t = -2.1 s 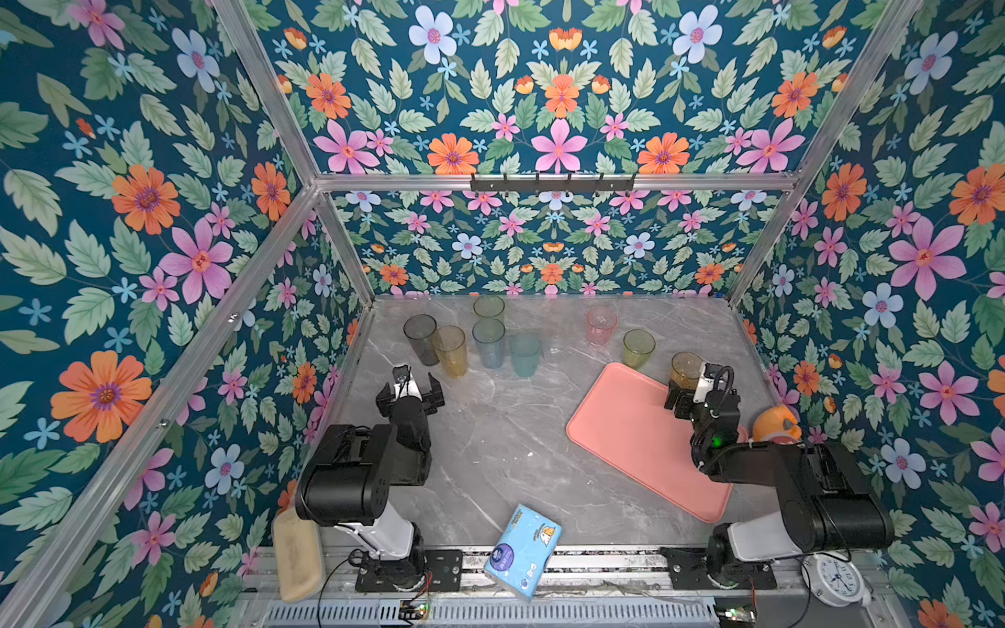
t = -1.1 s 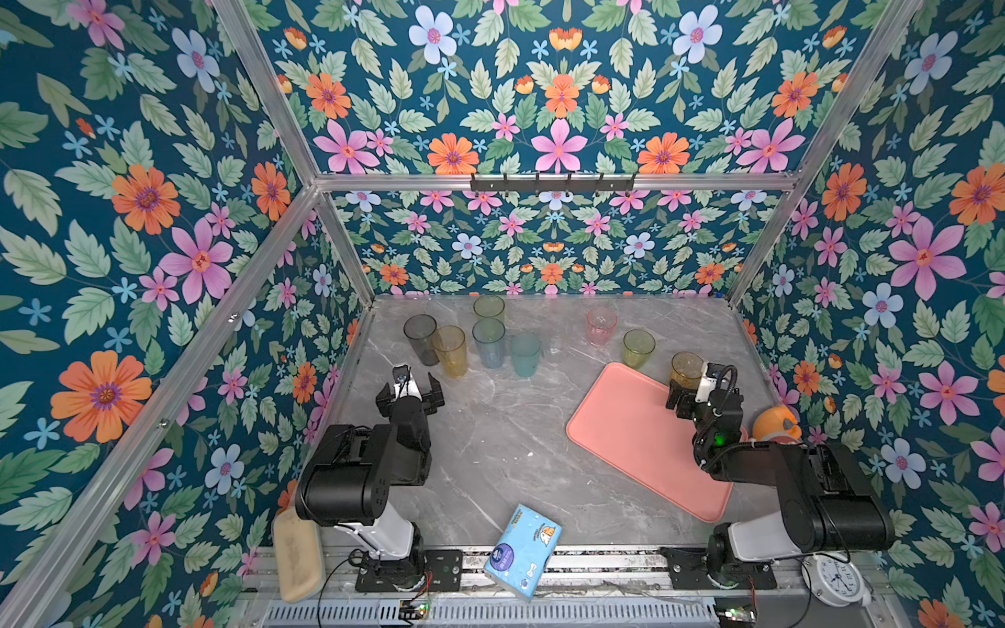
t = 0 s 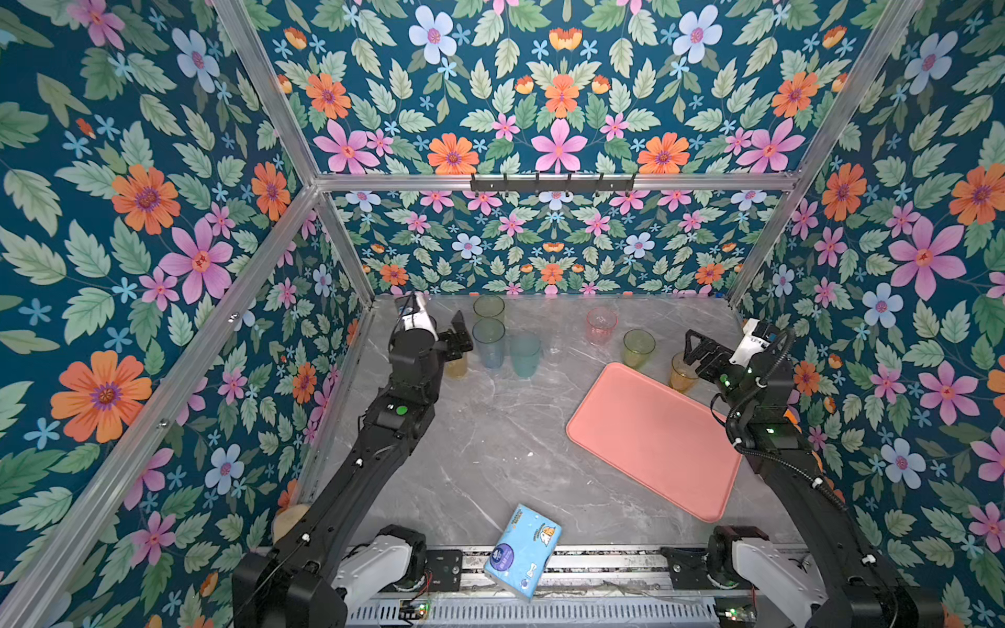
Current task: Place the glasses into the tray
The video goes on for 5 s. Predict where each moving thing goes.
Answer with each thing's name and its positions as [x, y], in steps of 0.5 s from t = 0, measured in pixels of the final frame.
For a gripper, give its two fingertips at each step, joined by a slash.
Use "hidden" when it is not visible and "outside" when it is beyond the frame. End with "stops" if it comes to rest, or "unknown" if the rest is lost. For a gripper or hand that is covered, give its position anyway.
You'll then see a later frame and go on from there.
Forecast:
pink tray: [656, 440] [656, 440] [656, 440] [656, 440] [653, 439] [642, 438] [623, 440] [600, 443] [576, 438] [566, 436] [565, 436]
left gripper: [413, 311]/[460, 312] [562, 349]/[583, 364] [594, 374]/[598, 396] [597, 382]/[595, 400] [595, 388]/[591, 402] [582, 396]/[577, 410] [562, 407]/[557, 420] [540, 416]/[535, 430] [515, 419]/[512, 433] [503, 411]/[503, 425] [488, 386]/[495, 398]
right gripper: [689, 331]/[686, 360] [669, 325]/[672, 352] [664, 327]/[669, 352] [659, 330]/[666, 355] [653, 333]/[661, 359] [651, 336]/[659, 361] [650, 336]/[659, 361] [646, 335]/[656, 360] [641, 334]/[651, 359] [636, 332]/[647, 357] [630, 332]/[643, 355]

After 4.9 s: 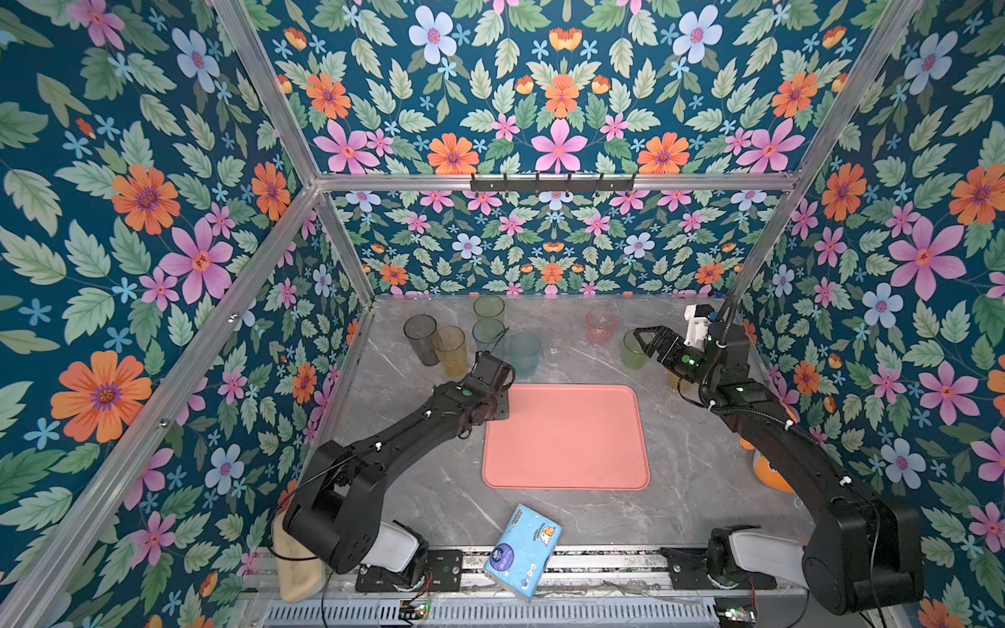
tall yellow glass: [451, 350] [451, 350] [451, 350] [451, 350] [451, 350] [455, 349] [454, 352] [473, 358] [498, 375] [504, 385] [504, 385]
left gripper: [499, 399]/[504, 411] [444, 336]/[460, 344] [404, 331]/[418, 341] [424, 330]/[438, 339] [435, 338]/[446, 344] [438, 341]/[447, 344] [435, 342]/[446, 345] [457, 349]/[468, 350] [482, 363]/[493, 364] [488, 371]/[499, 373] [488, 373]/[500, 374]
right gripper: [633, 331]/[645, 355] [619, 333]/[633, 355] [578, 344]/[594, 364] [553, 356]/[570, 375] [554, 356]/[572, 375] [554, 356]/[572, 375] [554, 356]/[572, 375] [559, 356]/[575, 375] stops

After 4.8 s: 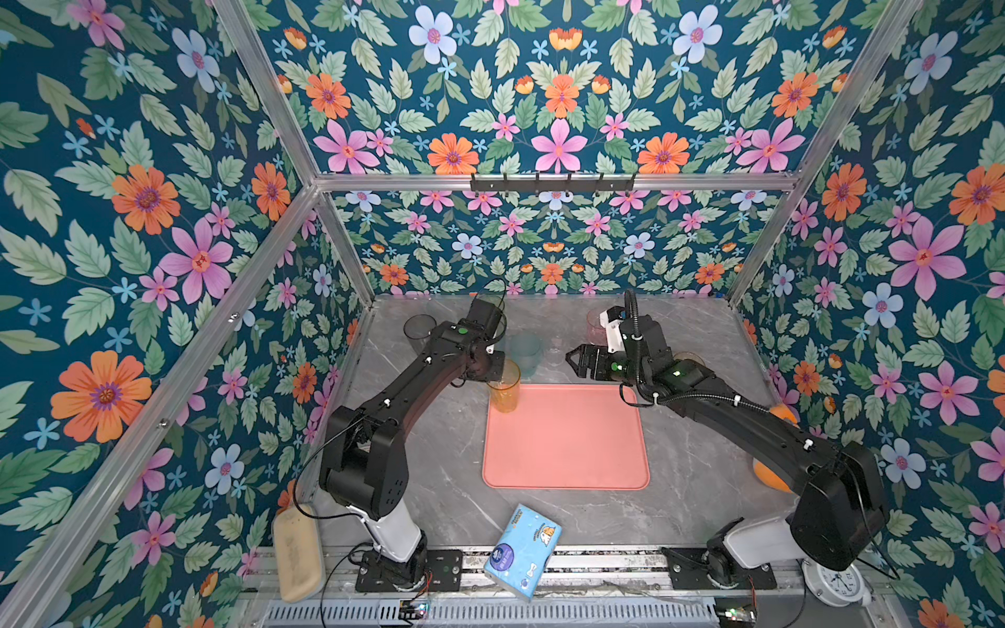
left gripper: [488, 372]/[499, 374] [488, 374]/[500, 376] [488, 373]/[501, 374] [486, 359]/[499, 362] [479, 341]/[494, 345] [426, 317]/[443, 319] [401, 315]/[418, 317] [405, 319]/[420, 322] [407, 324]/[421, 327] stops

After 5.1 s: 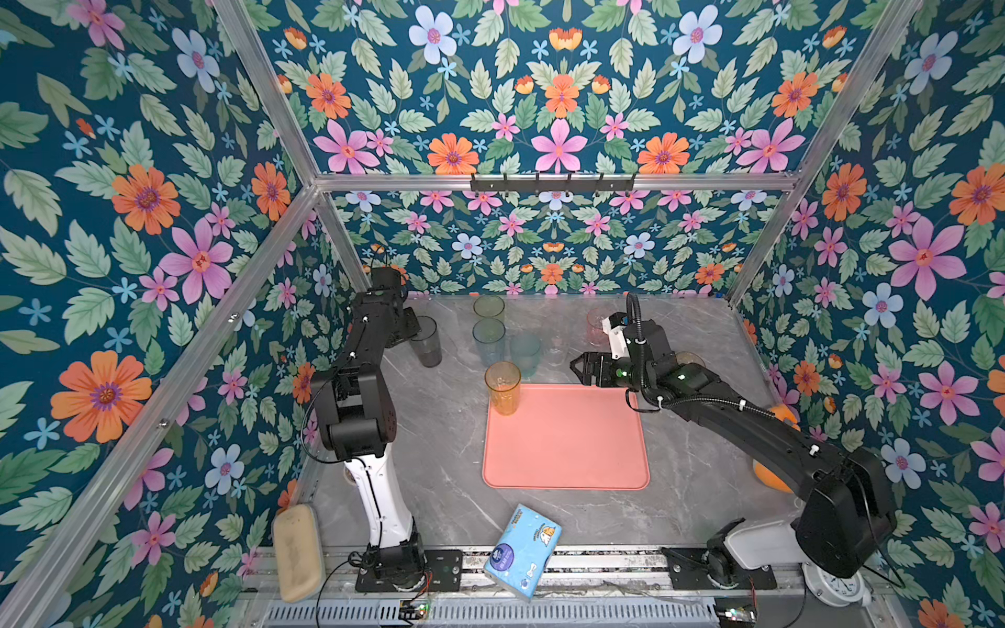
tall dark grey glass: [424, 341] [423, 342] [420, 336] [418, 331] [428, 339] [445, 359] [457, 382] [466, 400] [479, 409] [496, 413] [502, 419]
left gripper: [408, 330]/[418, 331] [408, 330]/[418, 331] [407, 326]/[417, 328] [405, 322]/[415, 323] [415, 329]/[426, 331] [434, 347]/[445, 349] [446, 371]/[457, 372] [453, 389]/[464, 391] [464, 400]/[475, 402] [480, 406]/[491, 409] [489, 413]/[500, 416]

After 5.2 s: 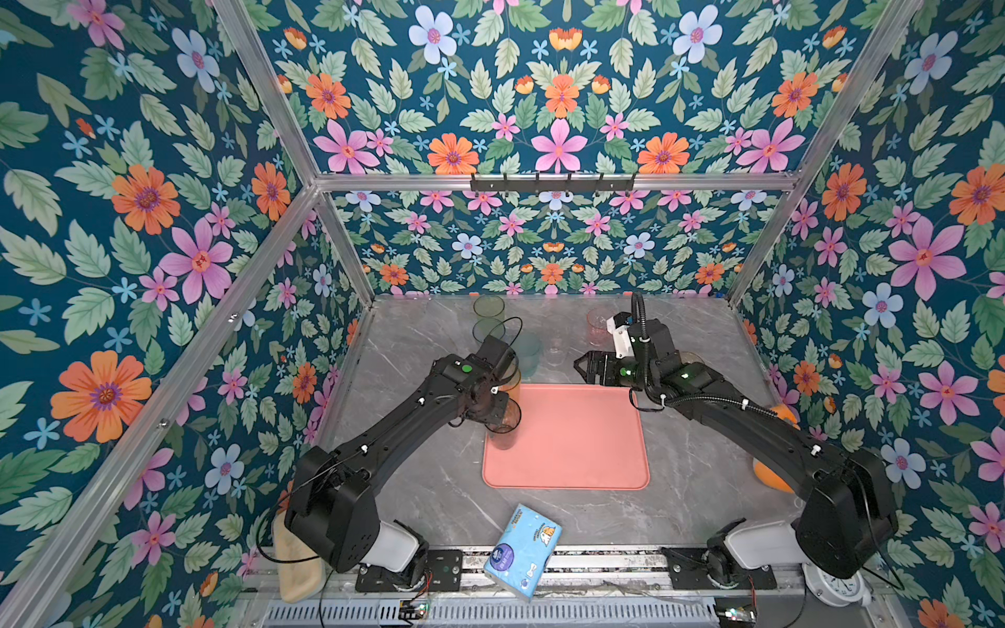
left gripper: [490, 416]/[501, 419] [490, 415]/[502, 418] [489, 409]/[502, 413] [487, 400]/[502, 404] [480, 366]/[497, 371] [462, 324]/[479, 329] [445, 294]/[462, 299] [452, 284]/[466, 290] [462, 295]/[474, 301] [469, 302]/[479, 307] [473, 305]/[482, 309]
right gripper: [573, 363]/[587, 382] [574, 364]/[589, 383] [575, 364]/[589, 383] [576, 364]/[590, 383] [579, 364]/[593, 383] [582, 363]/[597, 383] [586, 363]/[600, 384] [586, 367]/[600, 388] stops

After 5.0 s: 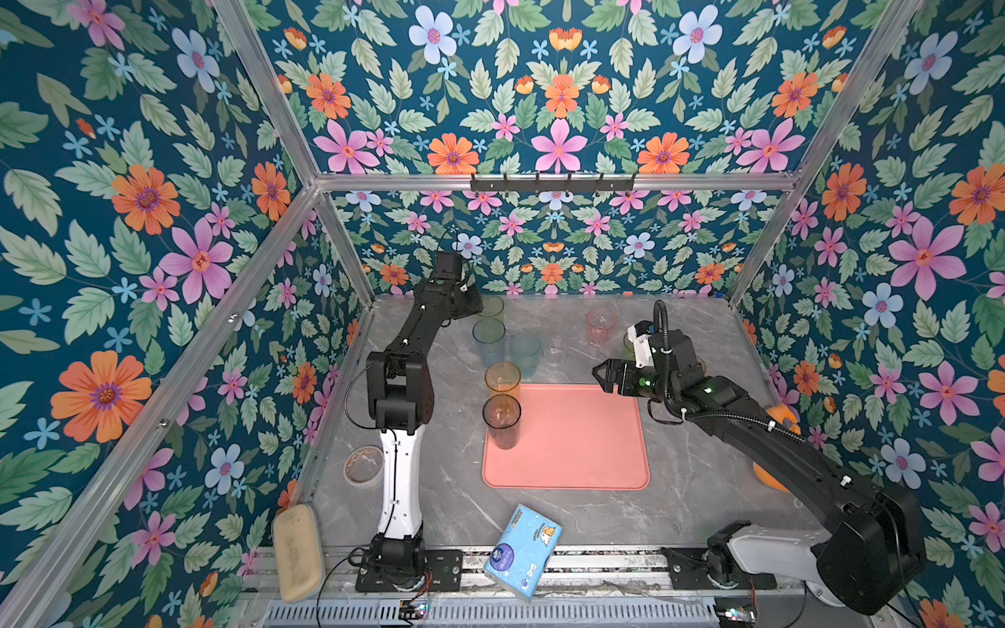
tall green glass: [490, 317] [487, 312] [483, 304] [464, 307] [435, 325] [441, 385] [455, 419] [462, 436] [473, 446] [490, 451] [496, 451]
left gripper: [473, 305]/[482, 309] [472, 304]/[480, 308] [469, 301]/[478, 304] [450, 305]/[460, 308] [422, 323]/[433, 325] [429, 380]/[440, 382] [441, 416]/[452, 418] [446, 432]/[457, 433] [457, 442]/[468, 444] [471, 447]/[482, 449] [479, 447]/[490, 449]

